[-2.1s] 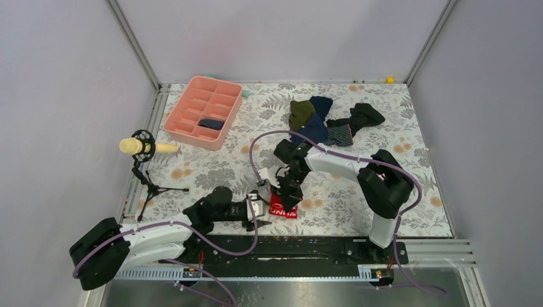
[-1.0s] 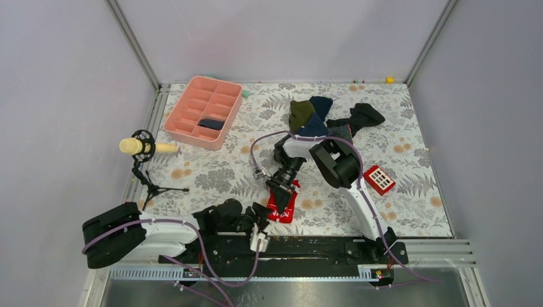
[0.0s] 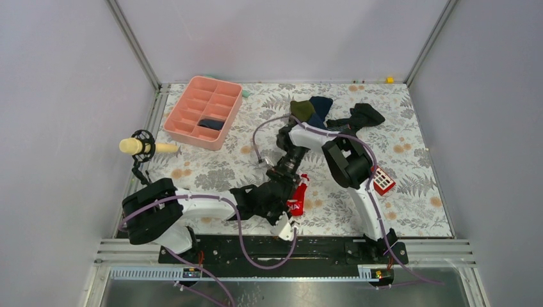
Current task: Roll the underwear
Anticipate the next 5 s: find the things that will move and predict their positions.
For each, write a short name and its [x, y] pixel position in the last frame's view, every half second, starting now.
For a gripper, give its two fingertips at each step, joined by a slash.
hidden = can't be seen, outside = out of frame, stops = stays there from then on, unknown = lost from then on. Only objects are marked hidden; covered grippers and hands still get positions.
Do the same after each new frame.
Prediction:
red underwear: [294, 195] [296, 192] [296, 206] [293, 209] [291, 206] [288, 207] stops
robot's left gripper: [286, 210]/[285, 211] [288, 211]/[287, 211] [289, 216]/[289, 217] [288, 217]/[288, 218] [290, 214]/[291, 214] [281, 196]/[284, 196] [261, 140]/[275, 142] [271, 190]/[275, 209] [280, 212]/[276, 227] [279, 206]/[277, 219] [282, 211]/[282, 212]
robot's right gripper: [283, 204]/[288, 200] [305, 122]/[322, 104] [316, 206]/[318, 188] [306, 227]/[301, 210] [294, 223]/[295, 211] [289, 213]/[289, 213] [285, 212]/[285, 212] stops

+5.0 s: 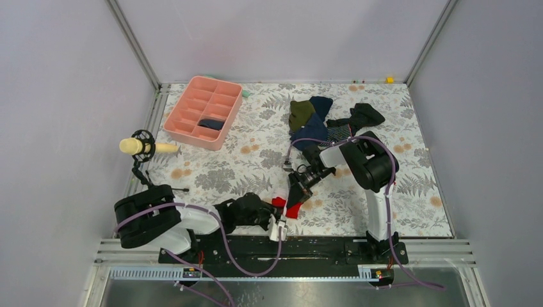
red underwear: [287, 207] [293, 202] [301, 197] [300, 200] [300, 199] [298, 197] [297, 196] [293, 195] [288, 195] stops
robot's left gripper: [282, 211]/[282, 212] [290, 209]/[290, 211] [296, 208]/[296, 210] [298, 204]/[298, 205] [298, 200]/[298, 200] [297, 197]/[297, 196] [295, 196]/[296, 196] [293, 193]/[294, 192] [266, 149]/[269, 149] [261, 170]/[266, 178] [279, 197]/[276, 212]
robot's right gripper: [287, 208]/[287, 208] [288, 200]/[295, 200] [306, 134]/[321, 120] [327, 206]/[332, 181] [310, 213]/[310, 193] [298, 209]/[298, 188] [302, 207]/[300, 189] [300, 196]/[300, 195] [290, 198]/[290, 195] [290, 199]/[291, 198] [286, 199]/[287, 199]

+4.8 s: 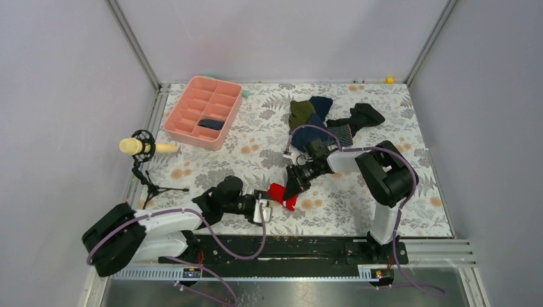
red underwear: [283, 196] [287, 198] [290, 196] [292, 193] [293, 188] [290, 186] [277, 149] [238, 113] [216, 124] [212, 121] hidden
robot's left gripper: [275, 199]/[274, 215] [283, 190]/[279, 204] [287, 192]/[284, 200] [289, 189]/[288, 192] [287, 185]/[285, 189] [284, 181]/[282, 185] [272, 142]/[271, 146] [223, 100]/[224, 104] [206, 119]/[206, 123] [200, 123]/[200, 127] [202, 132]/[201, 136]
robot's right gripper: [284, 199]/[285, 199] [286, 201]/[287, 201] [288, 200]/[289, 201] [291, 196]/[292, 196] [289, 192]/[297, 195] [317, 133]/[328, 131] [337, 142]/[353, 134] [337, 145]/[353, 141] [335, 148]/[352, 145] [335, 152]/[351, 149] [335, 156]/[351, 154]

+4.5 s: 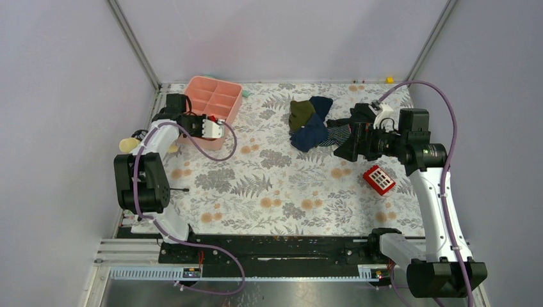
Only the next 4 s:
red underwear: [211, 121] hidden hidden hidden hidden hidden hidden hidden [206, 143]
robot's left gripper: [200, 125]/[200, 129] [203, 133]/[202, 137] [205, 137]/[204, 141] [206, 141]/[204, 144] [208, 142]/[203, 150] [207, 137]/[205, 142] [210, 150]/[210, 151] [210, 144]/[210, 146] [196, 87]/[219, 101]
robot's right gripper: [334, 152]/[351, 150] [335, 155]/[352, 154] [335, 154]/[351, 154] [334, 150]/[350, 150] [334, 148]/[350, 148] [335, 147]/[351, 148] [334, 151]/[350, 152] [337, 150]/[354, 150] [360, 108]/[385, 108]

